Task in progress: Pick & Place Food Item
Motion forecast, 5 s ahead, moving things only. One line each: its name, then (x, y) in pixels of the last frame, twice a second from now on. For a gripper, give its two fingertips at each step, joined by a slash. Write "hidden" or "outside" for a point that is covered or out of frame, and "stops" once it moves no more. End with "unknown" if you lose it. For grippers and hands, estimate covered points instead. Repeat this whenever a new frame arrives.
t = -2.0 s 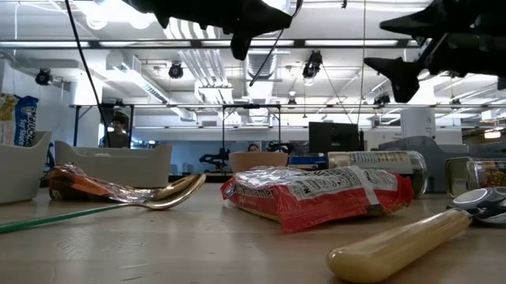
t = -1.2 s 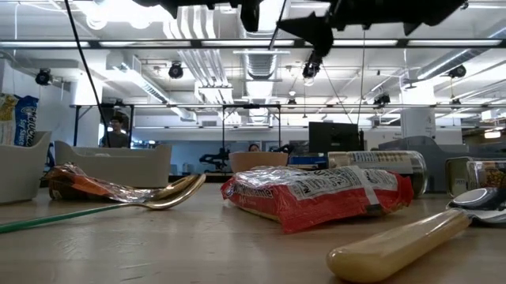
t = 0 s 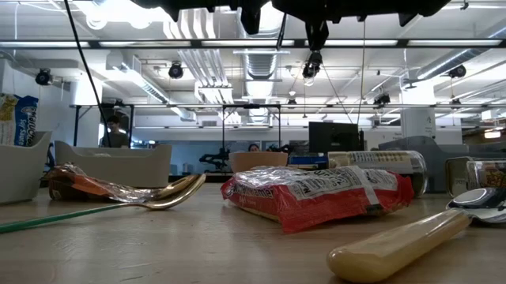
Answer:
dark-handled metal spoon: (284, 13) (304, 25) (324, 37) (376, 71) (421, 100) (440, 113) (452, 126) (451, 138) hidden hidden hidden
robot's left gripper: outside outside (265, 3)/outside (255, 25)/(254, 5) (253, 29)/(252, 9) (250, 35)/(248, 16) (249, 36)/(248, 17) stops
robot's right gripper: (273, 6)/(273, 7) (282, 25)/(282, 25) (316, 53)/(316, 53) (379, 85)/(379, 85) (430, 120)/(430, 120) (466, 137)/(466, 136) (477, 139)/(477, 139) (488, 155)/(488, 155) (476, 170)/(476, 170) (464, 175)/(463, 175) (464, 175)/(464, 175)

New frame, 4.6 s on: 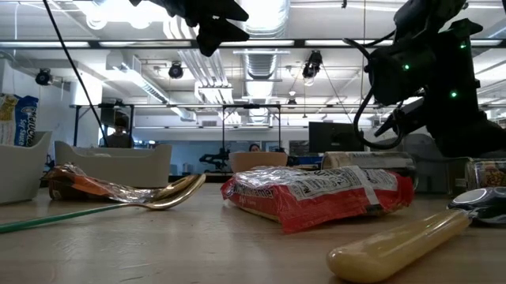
robot's left gripper: (248, 38)/(246, 19) (248, 38)/(246, 19) (248, 38)/(246, 19) (247, 39)/(246, 20) (245, 41)/(243, 22) (237, 33)/(234, 14) (232, 46)/(230, 26) stops
robot's right gripper: (464, 175)/(463, 175) (465, 175)/(465, 175) (465, 180)/(461, 175) (461, 182)/(454, 172) (452, 153)/(447, 144) (448, 106)/(448, 105) outside outside outside outside outside

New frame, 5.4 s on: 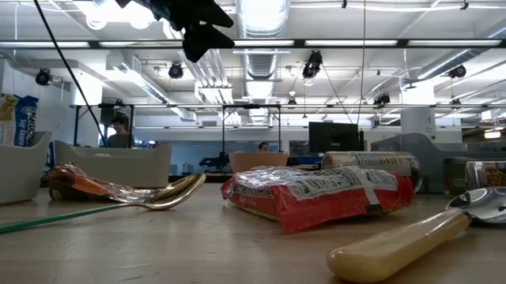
silver metal spoon: hidden hidden hidden hidden (416, 23) (328, 20) (293, 22) (274, 29) (271, 33) (270, 32) (264, 13)
red rectangular tin: (478, 177) (440, 178) stops
robot's left gripper: (233, 45)/(231, 26) (232, 46)/(230, 27) (232, 46)/(229, 27) (241, 28)/(239, 4) (242, 12)/outside (227, 21)/outside outside (217, 41)/(215, 5) (217, 36)/(213, 3) (214, 26)/(214, 25) (224, 21)/(224, 21)
robot's right gripper: outside outside outside outside (396, 44)/(396, 44) (325, 28)/(325, 28) (301, 34)/(300, 34) (295, 42)/(295, 42) (291, 47)/(291, 47) (289, 43)/(288, 43) (273, 39)/(272, 41)

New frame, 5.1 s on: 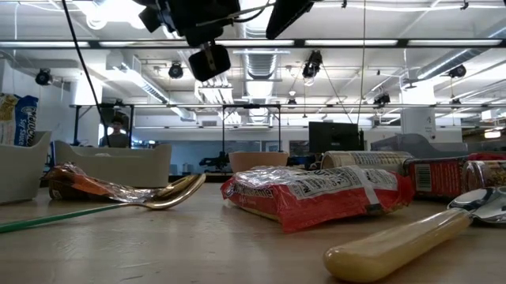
silver metal spoon: (263, 8) (274, 17) hidden hidden hidden hidden hidden hidden hidden hidden hidden
robot's left gripper: (224, 21)/(224, 21) (230, 32)/(230, 32) (236, 11)/(236, 11) outside outside outside outside outside outside outside outside
robot's right gripper: (271, 36)/(271, 39) outside outside outside outside outside outside outside outside outside outside

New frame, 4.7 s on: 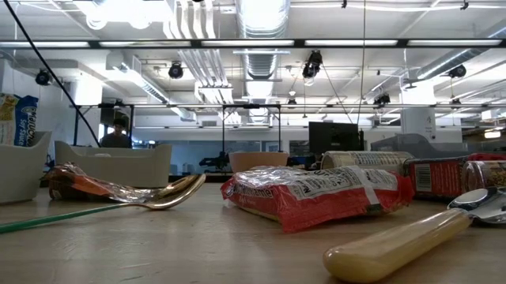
silver metal spoon: hidden hidden hidden (383, 52) (406, 82) (433, 120) (441, 144) hidden hidden hidden hidden
robot's left gripper: outside outside outside outside outside outside outside outside stops
robot's right gripper: outside outside outside (369, 50)/(369, 50) (407, 80)/(407, 80) (436, 124)/(436, 124) (443, 149)/(442, 149) (443, 166)/(443, 166) (445, 173)/(444, 172) (443, 175)/(443, 175) (443, 176)/(442, 176)

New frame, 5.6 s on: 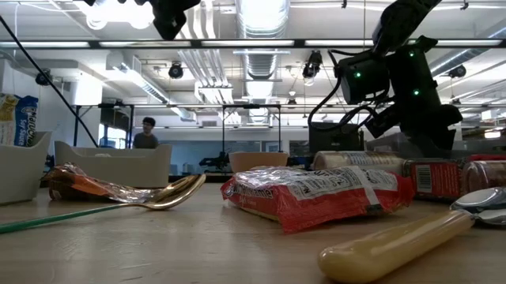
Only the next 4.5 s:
robot's left gripper: (199, 2)/outside (198, 2)/outside (191, 24)/outside (185, 52)/(174, 25) (193, 49)/(183, 22) (192, 50)/(183, 23) (185, 65)/(176, 39) (167, 101)/(157, 78) (118, 166)/(106, 149) (182, 113)/(174, 96)
robot's right gripper: (442, 178)/(440, 176) (423, 155)/(423, 153) (407, 95)/(419, 101) (453, 76)/(475, 87) (437, 90)/(455, 99) (389, 63)/(406, 75) (383, 47)/(398, 60) (372, 34)/(387, 50) stops

